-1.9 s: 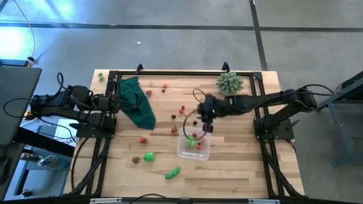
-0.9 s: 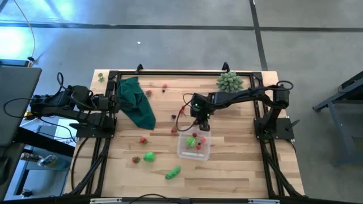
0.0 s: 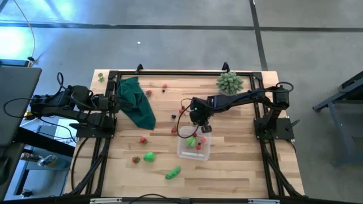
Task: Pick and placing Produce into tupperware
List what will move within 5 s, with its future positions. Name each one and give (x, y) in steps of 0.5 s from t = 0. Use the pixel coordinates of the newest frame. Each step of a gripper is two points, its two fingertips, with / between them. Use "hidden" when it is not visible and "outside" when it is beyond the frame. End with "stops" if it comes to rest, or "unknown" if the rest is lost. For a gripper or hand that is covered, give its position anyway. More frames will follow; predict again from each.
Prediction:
clear plastic tupperware: (194, 143) (194, 143) (195, 143) (192, 144) (187, 146) (187, 147) (187, 147) (187, 147) (188, 146) (189, 143) (193, 140)
light green brussels sprout: (191, 142) (191, 142) (191, 142) (189, 143) (185, 145) (184, 145) (183, 146) (183, 146) (184, 144) (186, 142) (189, 138)
robot's right gripper: (196, 125)/(195, 121) (196, 125)/(194, 122) (196, 125)/(193, 119) (195, 126)/(193, 119) (195, 127)/(192, 121) (195, 126)/(194, 122) (194, 122)/(193, 119) (187, 117)/(186, 113) (190, 139)/(189, 135) (194, 142)/(193, 138) (201, 135)/(200, 132)

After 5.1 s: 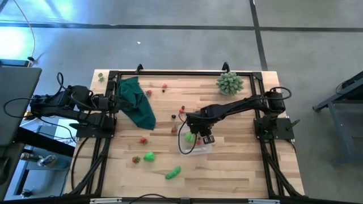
clear plastic tupperware: (195, 139) (195, 137) (196, 136) (196, 134) stops
robot's left gripper: (134, 105)/(134, 105) (134, 105)/(134, 105) (134, 105)/(134, 105) (134, 105)/(134, 105) (134, 105)/(134, 105) (134, 105)/(134, 105) (134, 105)/(134, 105) (134, 105)/(134, 105) (134, 104)/(134, 104) (128, 90)/(128, 90) (144, 106)/(144, 107)
robot's right gripper: (201, 134)/(200, 130) (200, 135)/(199, 131) (198, 136)/(197, 131) (198, 130)/(197, 125) (198, 123)/(198, 118) (205, 104)/(206, 98) (220, 108)/(220, 105) (221, 111)/(221, 108) (221, 111)/(221, 107) (221, 107)/(221, 104) (221, 107)/(221, 104)

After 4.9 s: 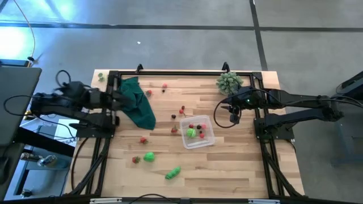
robot's left gripper: (136, 101)/(136, 101) (156, 124)/(152, 131) (160, 146)/(156, 153) (169, 155)/(166, 162) (170, 154)/(168, 161) (170, 154)/(168, 161) (170, 156)/(169, 163) (171, 157)/(170, 164) (171, 167)/(170, 175) (173, 169)/(174, 176) (174, 167)/(175, 174)
robot's right gripper: (221, 107)/(221, 104) (221, 107)/(221, 104) (221, 107)/(221, 104) (221, 107)/(221, 104) (221, 107)/(221, 103) (220, 115)/(219, 111) stops

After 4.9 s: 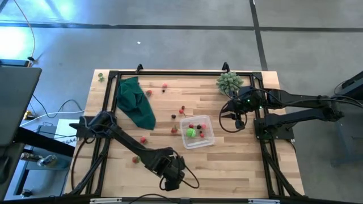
robot's left gripper: (175, 167)/(176, 174) (175, 170)/(176, 176) (172, 172)/(174, 178) (173, 171)/(175, 178) (174, 170)/(175, 176) (175, 171)/(176, 177) (179, 172)/(179, 177) (192, 136)/(192, 142) (201, 133)/(199, 138) (199, 137)/(197, 141) (197, 137)/(196, 142)

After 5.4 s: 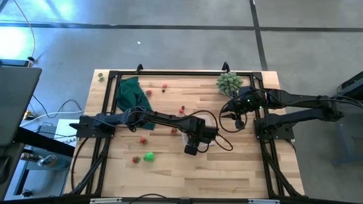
robot's left gripper: (197, 137)/(196, 142) (197, 137)/(195, 142) (197, 136)/(195, 143) (194, 137)/(191, 145) (193, 128)/(190, 136) (174, 135)/(172, 144) (152, 145)/(151, 154) (151, 151)/(150, 157) (152, 152)/(152, 159) (150, 149)/(150, 157) (150, 149)/(150, 160)

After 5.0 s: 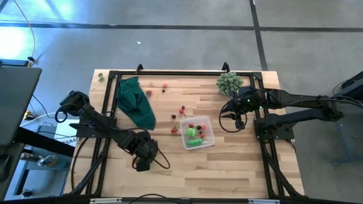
robot's left gripper: (150, 149)/(150, 160) (150, 151)/(150, 161) (150, 152)/(150, 162) (148, 152)/(147, 162) (150, 151)/(147, 161) (152, 151)/(146, 160) (151, 153)/(144, 161) (151, 153)/(144, 161) (151, 154)/(145, 161) (154, 154)/(148, 161) (178, 138)/(174, 147)

